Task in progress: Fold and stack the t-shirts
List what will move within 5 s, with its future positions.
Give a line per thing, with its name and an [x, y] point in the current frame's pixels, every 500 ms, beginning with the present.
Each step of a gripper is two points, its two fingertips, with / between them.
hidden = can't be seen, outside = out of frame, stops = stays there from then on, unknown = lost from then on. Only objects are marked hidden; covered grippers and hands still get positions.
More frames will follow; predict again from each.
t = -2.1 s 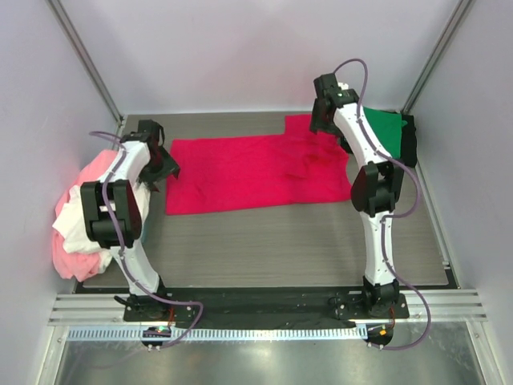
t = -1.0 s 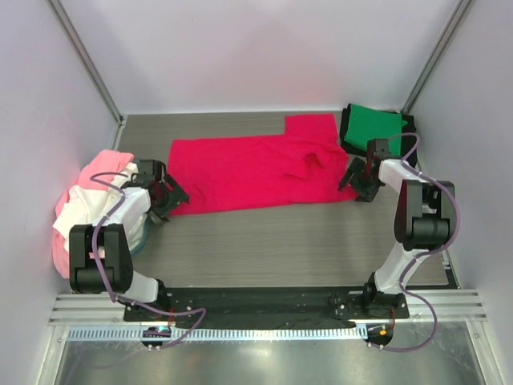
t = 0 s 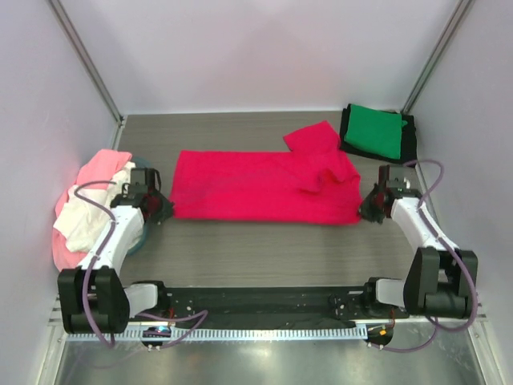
red t-shirt: [272, 181] [276, 203] [276, 204] [276, 204] [276, 204] [276, 204] [276, 204] [275, 205] stops
robot's left gripper: [172, 213]/[172, 213] [178, 242]/[182, 237] [157, 209]/[177, 192] [152, 216]/[175, 202] [153, 217]/[175, 203] [153, 217]/[175, 203] [156, 214]/[174, 201] [176, 169]/[189, 160] [181, 170]/[193, 162] [185, 168]/[191, 164] [188, 167]/[188, 167]
robot's right gripper: [361, 215]/[361, 215] [364, 239]/[366, 242] [349, 188]/[369, 206] [319, 115]/[340, 124] [321, 133]/[338, 136] [327, 135]/[330, 135] [314, 138]/[314, 138] [314, 146]/[314, 146] [316, 162]/[316, 162] [317, 165]/[317, 165] [324, 167]/[324, 167]

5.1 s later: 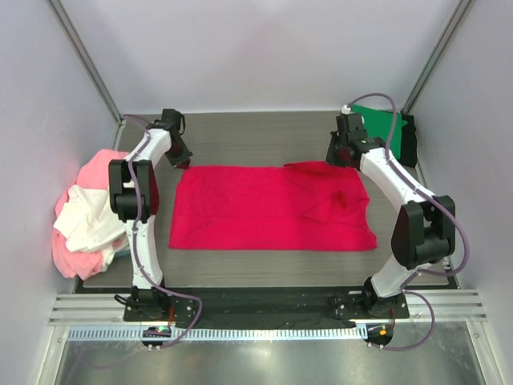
red t-shirt: [273, 208] [271, 213] [271, 216] [271, 219] [272, 220] [272, 221] [271, 219] [269, 205] stops
robot's left gripper: [187, 167]/[187, 167] [180, 176]/[180, 176] [177, 185]/[177, 185] [174, 182]/[174, 182] [162, 202]/[170, 195] [169, 196]/[180, 187] [198, 209]/[209, 204] [229, 242]/[242, 236] [254, 274]/[269, 266] [229, 253]/[255, 242] [213, 267]/[235, 258]
robot's right gripper: [329, 162]/[329, 162] [346, 179]/[346, 179] [362, 192]/[362, 192] [375, 196]/[375, 196] [376, 209]/[382, 215] [348, 200]/[367, 216] [322, 207]/[341, 220] [287, 153]/[304, 164] [259, 132]/[273, 143] [261, 129]/[278, 140] [293, 221]/[315, 227]

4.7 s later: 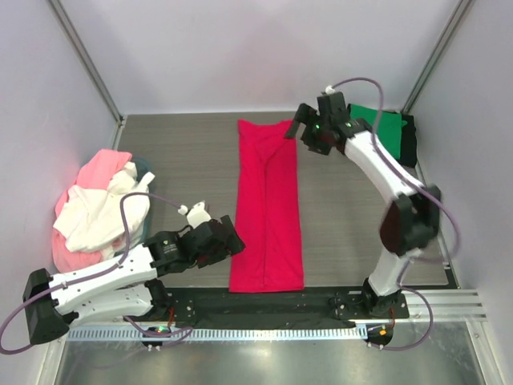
red t-shirt: [267, 209] [267, 209] [267, 209] [267, 209] [268, 206] [268, 186] [269, 174] stops
robot's left gripper: [218, 255]/[244, 244] [214, 273]/[233, 265] [218, 277]/[234, 268] [227, 284]/[237, 280] [232, 281]/[232, 281] [235, 226]/[235, 226] [235, 177]/[235, 177] [237, 171]/[237, 171] [227, 149]/[236, 143] [219, 202]/[232, 195] [228, 221]/[240, 214]
robot's right gripper: [285, 138]/[308, 149] [306, 266]/[320, 269] [298, 278]/[306, 281] [299, 282]/[300, 282] [304, 280]/[304, 280] [309, 225]/[310, 226] [307, 179]/[307, 179] [301, 171]/[302, 171] [293, 136]/[308, 141] [301, 207]/[312, 212] [299, 216]/[304, 218]

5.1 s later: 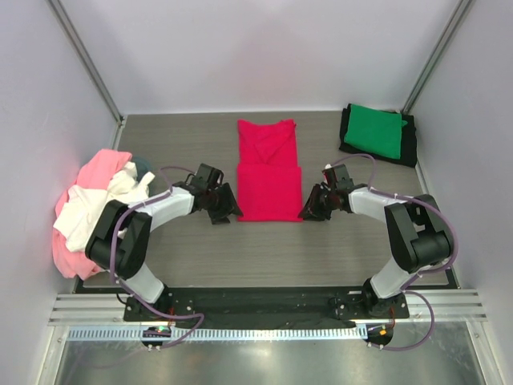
red t-shirt: [269, 172] [269, 172] [269, 172] [272, 190] [271, 200] [270, 197] [269, 191] [269, 192] [269, 192] [266, 191] [261, 195]
robot's left gripper: [231, 221]/[242, 214] [234, 221]/[241, 218] [240, 219]/[240, 219] [246, 232]/[246, 232] [239, 234]/[240, 234] [233, 197]/[233, 197] [232, 164]/[233, 163] [216, 177]/[229, 170] [194, 217]/[208, 210] [187, 227]/[200, 221] [183, 224]/[198, 219]
robot's right gripper: [300, 216]/[303, 218] [300, 217]/[301, 218] [299, 218]/[299, 218] [310, 231]/[310, 231] [318, 228]/[318, 228] [310, 188]/[310, 188] [300, 157]/[301, 157] [292, 162]/[313, 172] [301, 213]/[310, 217] [290, 224]/[291, 224] [277, 200]/[299, 206]

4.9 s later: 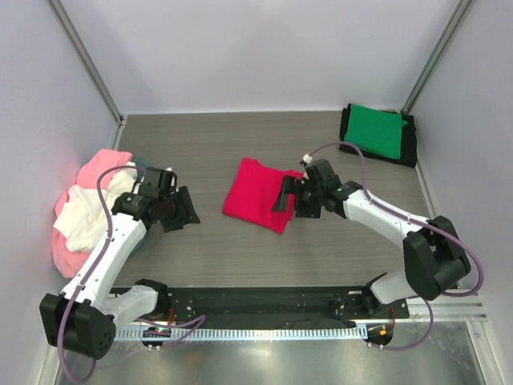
red t-shirt: [261, 195] [261, 195] [261, 195] [266, 193] [301, 176] [327, 145] [350, 118] [359, 116] [363, 118] [373, 124] [379, 128]
robot's left gripper: [184, 226]/[199, 220] [179, 219]/[191, 215] [177, 219]/[189, 214] [178, 218]/[189, 214] [179, 219]/[188, 215] [179, 219]/[188, 215] [177, 218]/[185, 215] stops
robot's right gripper: [274, 209]/[296, 214] [291, 179]/[310, 186] [292, 179]/[302, 183] [296, 184]/[296, 184] [324, 152]/[324, 152] [349, 116]/[350, 116] [369, 85]/[370, 85] [369, 86]/[370, 86] [380, 87]/[381, 87] [398, 95]/[399, 95] [406, 95]/[408, 95]

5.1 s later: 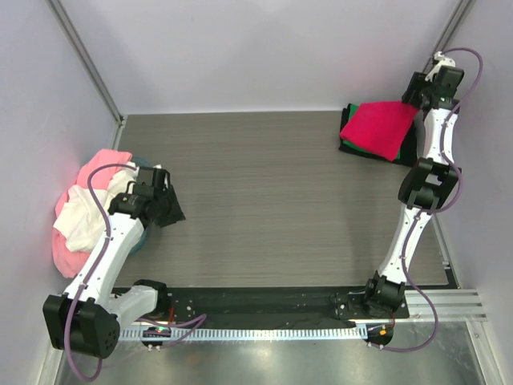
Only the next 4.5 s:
robot's left gripper: [177, 220]/[184, 217] [176, 218]/[182, 216] [174, 217]/[181, 214] [174, 217]/[181, 214] [174, 217]/[181, 214] [174, 217]/[181, 214] [173, 217]/[181, 214] [161, 219]/[187, 207] [157, 219]/[183, 206] [157, 220]/[184, 207]
robot's right gripper: [404, 97]/[420, 100] [403, 106]/[425, 120] [384, 148]/[397, 164] [383, 156]/[390, 165] [404, 148]/[404, 149] [408, 150]/[419, 161] [424, 131]/[439, 148] [335, 149]/[357, 159] [319, 199]/[338, 209] [256, 242]/[283, 236]

